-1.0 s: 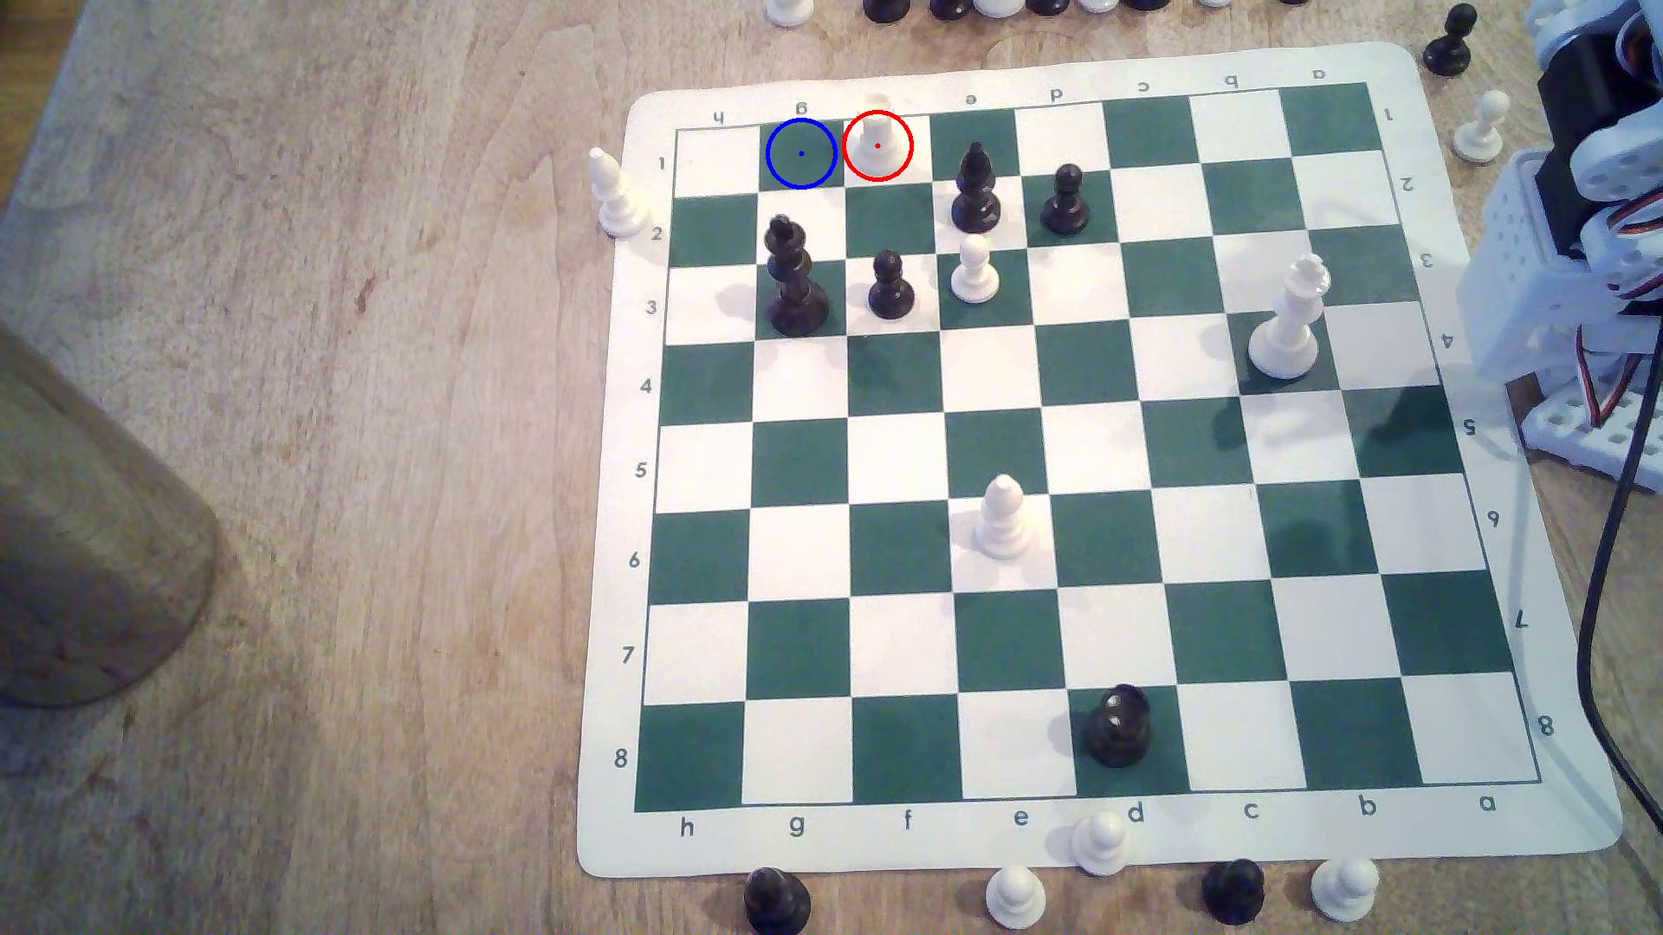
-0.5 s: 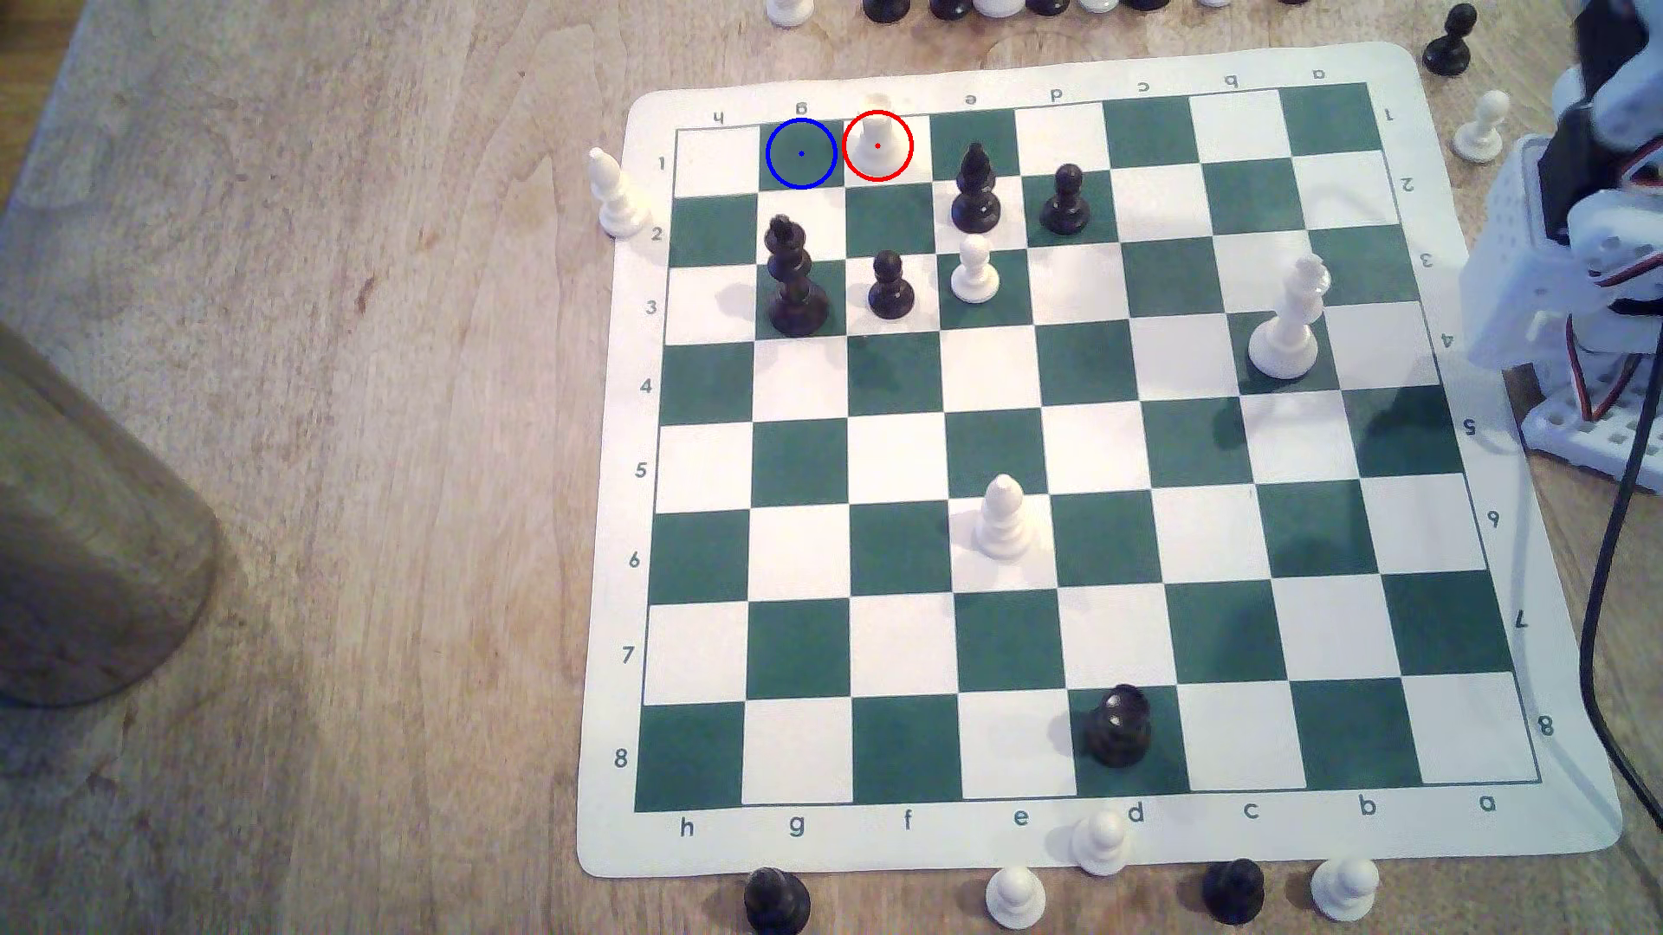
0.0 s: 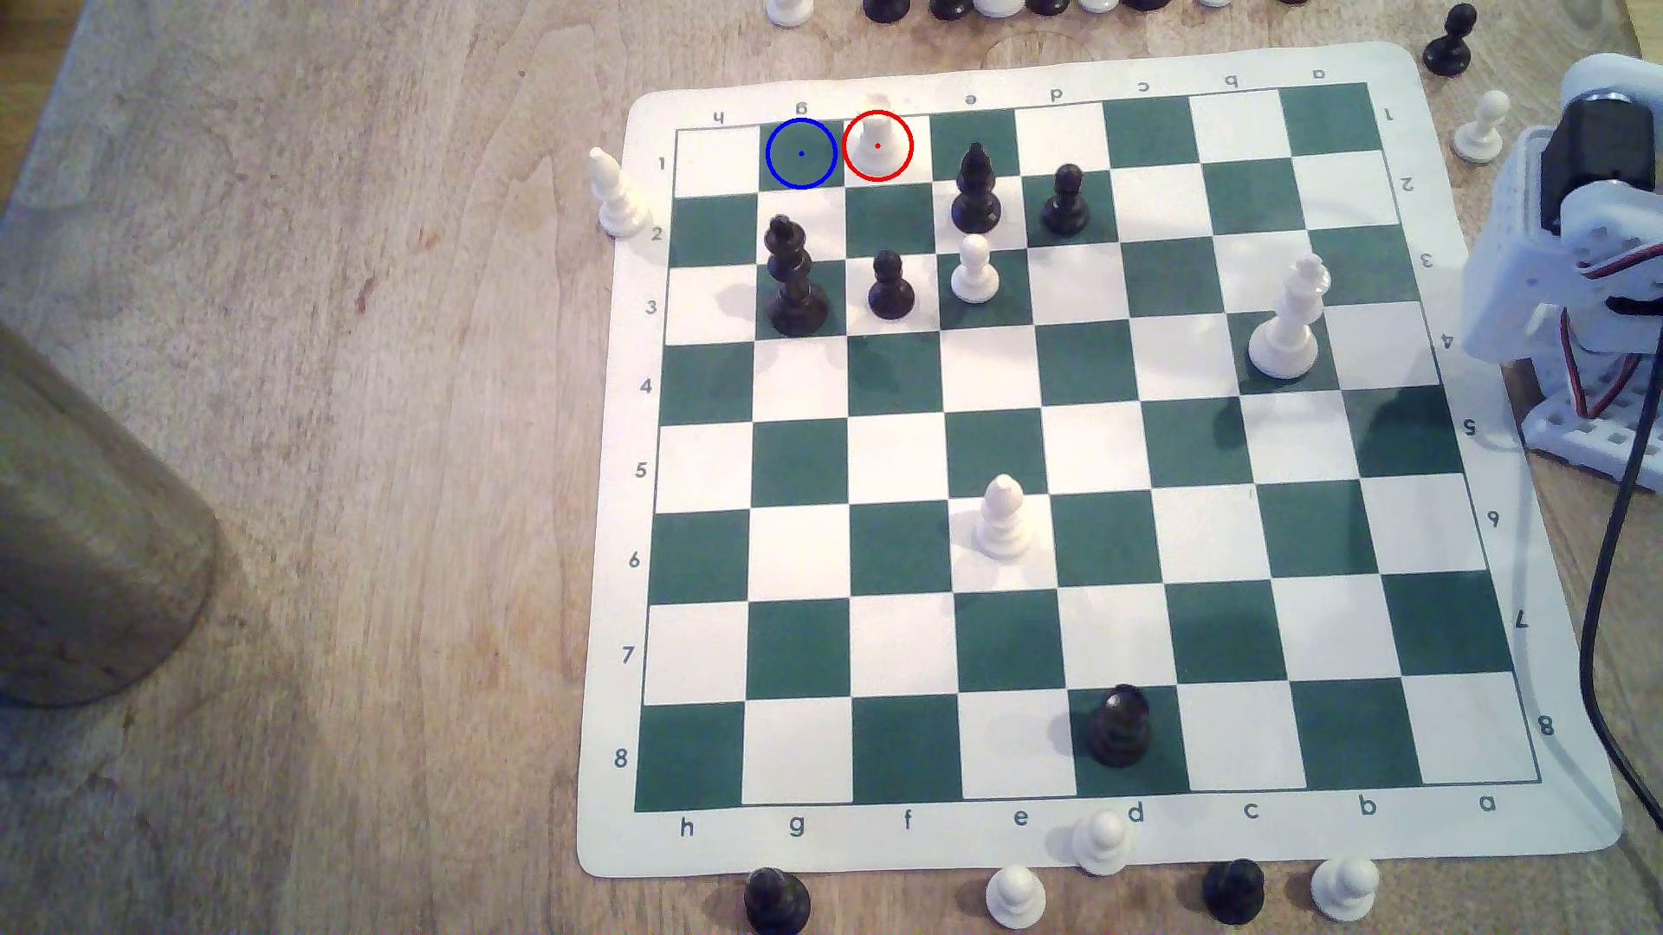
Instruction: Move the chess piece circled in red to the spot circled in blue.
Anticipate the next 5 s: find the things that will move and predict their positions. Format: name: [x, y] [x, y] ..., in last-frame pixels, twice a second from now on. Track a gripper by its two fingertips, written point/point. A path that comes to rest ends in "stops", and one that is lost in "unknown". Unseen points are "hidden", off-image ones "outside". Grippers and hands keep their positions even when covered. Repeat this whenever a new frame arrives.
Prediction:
white chess piece: [878, 138] [878, 138] [878, 138] [878, 138] [878, 138] [878, 138] [878, 137] [867, 129] [823, 98] [780, 68] [790, 112]
gripper: outside outside [969, 49]/[984, 19] [910, 96]/[937, 61] [882, 130]/[907, 95] [890, 152]/[914, 117] [863, 142]/[885, 110] [852, 142]/[865, 124] [856, 133]/[866, 119] [758, 75]/[768, 61] [767, 119]/[778, 105]

